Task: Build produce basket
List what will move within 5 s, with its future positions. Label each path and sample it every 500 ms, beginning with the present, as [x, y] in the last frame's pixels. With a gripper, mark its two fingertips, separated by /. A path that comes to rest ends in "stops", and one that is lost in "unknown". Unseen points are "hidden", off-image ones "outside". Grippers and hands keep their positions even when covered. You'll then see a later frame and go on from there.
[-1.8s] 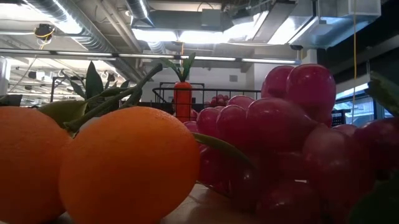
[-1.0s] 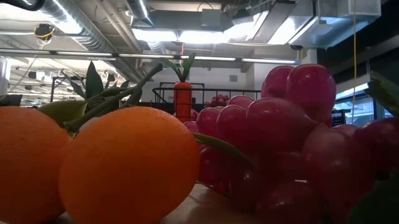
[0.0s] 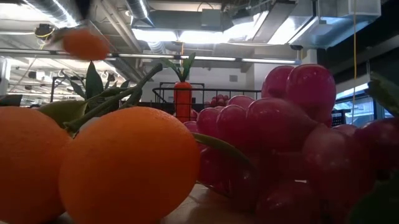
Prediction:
orange with leaves: [84, 45] [197, 16] [221, 71] hidden hidden hidden hidden hidden hidden hidden hidden
robot's left gripper: [87, 18]/[87, 18] outside [215, 53]/[215, 53] [220, 90]/[220, 90] [216, 91]/[218, 91] [215, 68]/[217, 67] [192, 18]/[193, 15] outside outside outside outside

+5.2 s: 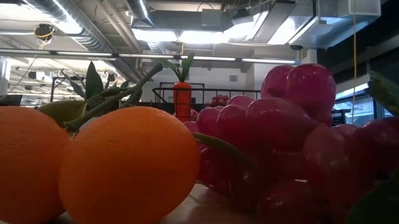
pair of oranges on a stem: [94, 162] [94, 162] [94, 162] [94, 162] [93, 162] [96, 140] [111, 85] [125, 30] [164, 6] [211, 7] [232, 46]
robot's right gripper: outside [162, 18]/[151, 33] [166, 44]/[154, 55] [164, 73]/[152, 81] [157, 68]/[146, 76] [150, 65]/[147, 68] [153, 56]/[153, 56] outside outside outside [234, 23]/[234, 23]

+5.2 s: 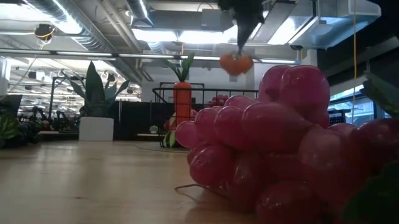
pair of oranges on a stem: [236, 64] [241, 98] hidden hidden hidden hidden hidden hidden hidden hidden hidden
robot's right gripper: [240, 44]/[240, 44] [249, 89]/[249, 89] [247, 94]/[247, 94] [247, 94]/[248, 94] [238, 71]/[239, 73] [235, 22]/[234, 26] outside outside outside outside outside

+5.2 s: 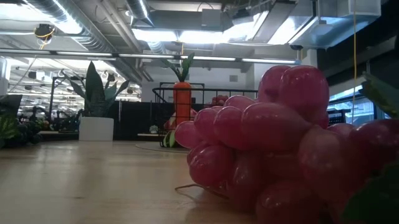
dark grape bunch: hidden hidden hidden hidden hidden hidden [273, 52] [262, 63] [248, 76] [239, 87] [232, 93]
robot's right gripper: outside outside outside outside outside outside [307, 16]/[307, 16] outside [242, 31]/[242, 31] [243, 67]/[243, 67] [246, 73]/[246, 73]

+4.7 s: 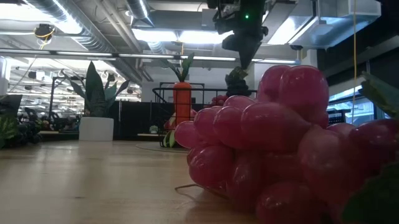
dark grape bunch: [237, 91] [228, 95] [219, 99] [214, 101] stops
robot's right gripper: [244, 68]/[244, 68] [246, 75]/[247, 74] [241, 64]/[244, 63] outside/[236, 2] outside outside outside outside outside outside outside

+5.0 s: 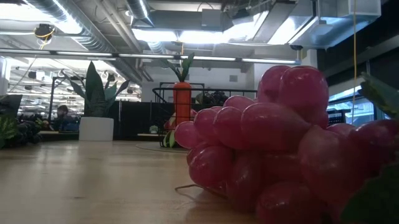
red grape bunch: hidden [99, 16] [137, 40] [175, 64] [191, 90] [189, 100] [188, 101] [188, 101] [188, 101] [180, 105] [180, 106]
robot's left gripper: outside outside [150, 1]/[150, 1] [182, 41]/[182, 41] [190, 78]/[190, 78] [186, 86]/[189, 87] [180, 63]/[183, 63] [176, 29]/[178, 27] [137, 0]/outside outside outside

